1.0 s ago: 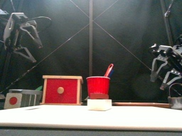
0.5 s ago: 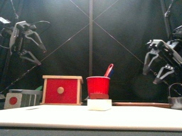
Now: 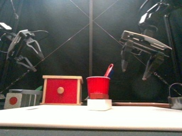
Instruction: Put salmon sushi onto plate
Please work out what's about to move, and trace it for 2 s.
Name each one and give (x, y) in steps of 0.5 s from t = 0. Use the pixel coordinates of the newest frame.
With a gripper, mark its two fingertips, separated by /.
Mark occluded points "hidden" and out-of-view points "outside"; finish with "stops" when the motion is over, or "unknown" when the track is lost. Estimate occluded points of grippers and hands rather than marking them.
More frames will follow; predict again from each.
salmon sushi toy: (100, 102) (100, 102) (102, 103) (134, 83) (154, 93)
robot's left gripper: (38, 69)/(44, 60) (44, 63)/(46, 55) (44, 63)/(46, 55) (44, 63)/(47, 54) (43, 64)/(48, 54)
robot's right gripper: (111, 73)/(133, 81) (86, 96)/(114, 101) (89, 102)/(111, 106) (134, 79)/(149, 81) (150, 97)/(163, 100)

